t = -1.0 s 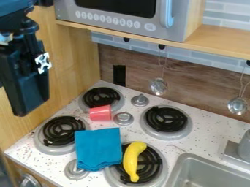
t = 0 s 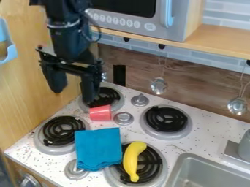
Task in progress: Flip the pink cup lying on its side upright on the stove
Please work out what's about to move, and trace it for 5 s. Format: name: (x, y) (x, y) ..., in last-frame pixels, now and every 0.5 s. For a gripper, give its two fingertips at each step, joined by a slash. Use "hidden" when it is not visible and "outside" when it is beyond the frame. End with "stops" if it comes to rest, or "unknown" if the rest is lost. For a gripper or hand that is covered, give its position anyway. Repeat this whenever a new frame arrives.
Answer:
pink cup: (100, 113) (100, 113) (100, 113) (100, 113) (100, 113) (100, 113) (100, 113) (101, 115) (101, 119) (102, 120) (105, 112)
black robot gripper: (57, 93)/(88, 103) (55, 93)/(85, 103) (68, 103)/(95, 116) (82, 101)/(105, 115) (95, 99)/(116, 114) (101, 98)/(120, 113) (102, 98)/(120, 113) (101, 102)/(118, 113) (99, 109)/(114, 115) (99, 112)/(111, 113) (107, 100)/(113, 102)

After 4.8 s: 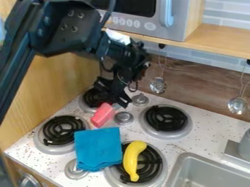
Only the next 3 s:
pink cup: (103, 115) (107, 106) (91, 103) (82, 104) (79, 106) (89, 111) (98, 110)
black robot gripper: (105, 103)/(111, 105) (110, 95)/(116, 98) (90, 92)/(95, 94) (80, 93)/(85, 94) (78, 96)/(82, 96) (87, 101)/(91, 101) (95, 100)/(99, 100)

